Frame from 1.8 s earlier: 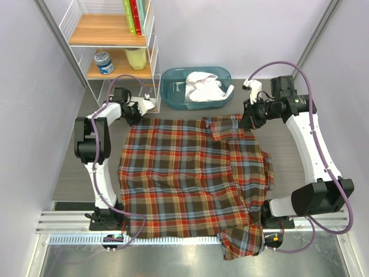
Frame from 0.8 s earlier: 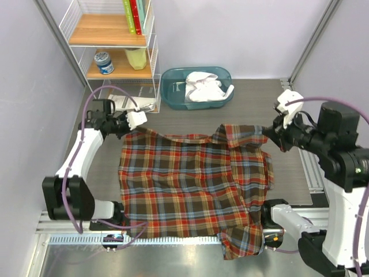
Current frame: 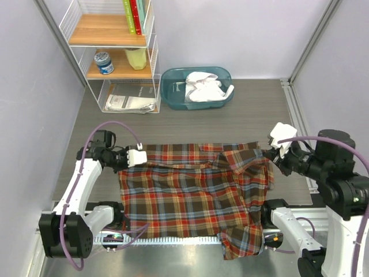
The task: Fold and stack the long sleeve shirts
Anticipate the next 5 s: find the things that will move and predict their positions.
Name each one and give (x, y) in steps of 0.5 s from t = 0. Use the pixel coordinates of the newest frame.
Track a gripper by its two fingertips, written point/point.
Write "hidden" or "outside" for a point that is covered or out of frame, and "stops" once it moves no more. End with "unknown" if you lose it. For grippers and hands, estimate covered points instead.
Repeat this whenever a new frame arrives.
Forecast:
robot's left gripper: (132, 164)/(132, 164) (131, 172)/(131, 179) (134, 147)/(139, 161) (139, 138)/(150, 157) (185, 154)/(189, 176) (190, 148)/(196, 166) (185, 149)/(185, 150) (189, 167)/(189, 168) (182, 188)/(182, 188) (183, 187)/(183, 187) (165, 151)/(165, 152)
robot's right gripper: (264, 152)/(264, 152) (252, 157)/(252, 157) (221, 153)/(221, 153) (204, 151)/(204, 151) (197, 153)/(197, 153) (198, 152)/(198, 152) (199, 153)/(200, 154) (232, 137)/(238, 135) (249, 145)/(253, 145) (250, 152)/(255, 151) (247, 146)/(254, 144)

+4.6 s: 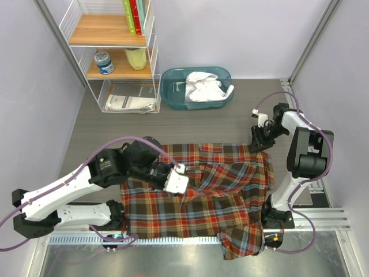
plaid long sleeve shirt: (197, 193) (197, 193) (197, 193) (197, 193) (197, 193) (195, 189) (196, 173) (196, 162) (194, 159) (193, 157) (192, 157)
robot's left gripper: (183, 185)/(183, 185) (164, 152)/(164, 152) (149, 157)/(149, 157) (139, 157)/(147, 160) (140, 162)/(147, 168) (132, 160)/(137, 163) (134, 137)/(140, 140) (130, 137)/(139, 142) (128, 149)/(134, 154) (125, 139)/(133, 147) (188, 181)/(183, 196)
robot's right gripper: (251, 152)/(255, 151) (246, 147)/(254, 144) (243, 154)/(249, 152) (236, 158)/(242, 154) (235, 161)/(241, 157) (239, 157)/(243, 155) (236, 129)/(240, 127) (240, 135)/(248, 129) (242, 157)/(249, 152) (241, 143)/(248, 136) (250, 181)/(254, 172)

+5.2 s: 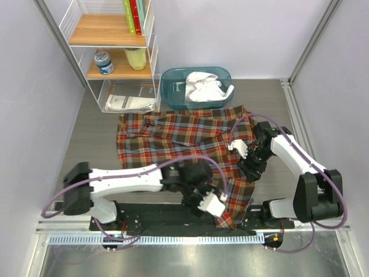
robot's left gripper: (206, 199)/(197, 213) (233, 216)/(224, 226) (228, 220)/(221, 227) (222, 212)/(222, 212) (199, 161)/(201, 169) (229, 182)/(222, 195) (222, 191)/(216, 197) (224, 178)/(224, 179) (205, 200)/(204, 209) (202, 177)/(202, 191) (214, 211)/(202, 228)
robot's right gripper: (249, 181)/(252, 173) (245, 177)/(248, 170) (244, 175)/(248, 170) (244, 174)/(248, 170) (245, 173)/(249, 169) (245, 172)/(249, 167) (245, 172)/(249, 167) (245, 171)/(250, 167) (246, 171)/(250, 167) (244, 166)/(251, 159) (247, 171)/(254, 161)

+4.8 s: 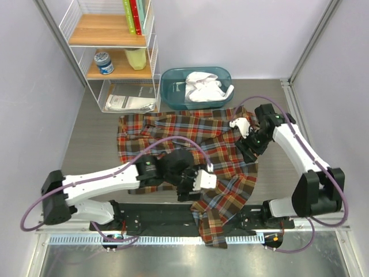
plaid long sleeve shirt: (191, 159) (191, 158) (191, 156) (189, 151) stops
robot's left gripper: (201, 183)/(198, 201) (216, 227)/(201, 237) (221, 201)/(221, 201) (213, 149)/(214, 149) (213, 134)/(213, 134) (213, 131)/(213, 131) (213, 179)/(212, 193) (159, 168)/(159, 180) (134, 185)/(134, 196) (140, 182)/(140, 191) (137, 186)/(138, 195)
robot's right gripper: (245, 162)/(252, 153) (248, 174)/(254, 164) (247, 170)/(254, 160) (249, 152)/(262, 135) (232, 155)/(242, 141) (230, 156)/(234, 151) (234, 149)/(234, 149) (238, 153)/(238, 153) (240, 157)/(240, 157) (241, 154)/(241, 154) (242, 151)/(242, 151)

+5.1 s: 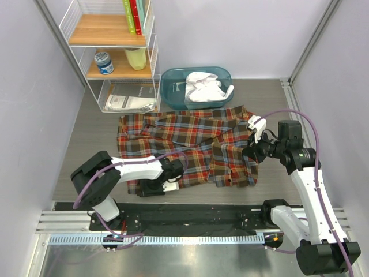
plaid long sleeve shirt: (188, 149) (188, 149) (188, 149) (189, 149) (189, 143) (189, 139) stops
robot's left gripper: (138, 186)/(139, 195) (138, 189)/(139, 196) (140, 187)/(140, 188) (138, 188)/(138, 188) (131, 164)/(131, 164) (133, 147)/(133, 147) (134, 141)/(134, 142) (118, 129)/(122, 136) (122, 170)/(125, 173) (125, 172)/(128, 177) (128, 172)/(131, 176)
robot's right gripper: (242, 151)/(242, 151) (242, 150)/(242, 150) (244, 150)/(244, 150) (251, 155)/(251, 155) (246, 128)/(246, 128) (236, 105)/(236, 105) (227, 98)/(227, 98) (231, 109)/(236, 102) (240, 139)/(245, 135) (238, 150)/(242, 148) (239, 153)/(243, 151)

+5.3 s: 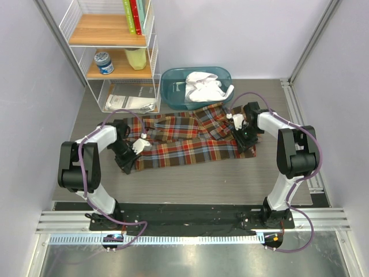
plaid long sleeve shirt: (189, 138) (189, 139) (189, 139) (188, 142) (187, 148) stops
robot's left gripper: (129, 173)/(129, 173) (119, 172)/(119, 172) (119, 153)/(123, 160) (133, 161)/(136, 165) (129, 174)/(131, 180) (140, 140)/(151, 156) (143, 130)/(157, 145) (143, 130)/(157, 146) (151, 130)/(163, 146) (138, 142)/(143, 152) (124, 153)/(129, 164)
robot's right gripper: (240, 153)/(243, 151) (241, 153)/(244, 151) (241, 147)/(245, 144) (237, 150)/(240, 148) (246, 167)/(248, 165) (234, 137)/(244, 133) (232, 133)/(239, 133) (231, 134)/(234, 134) (226, 130)/(226, 130) (223, 127)/(223, 127) (224, 119)/(224, 119)

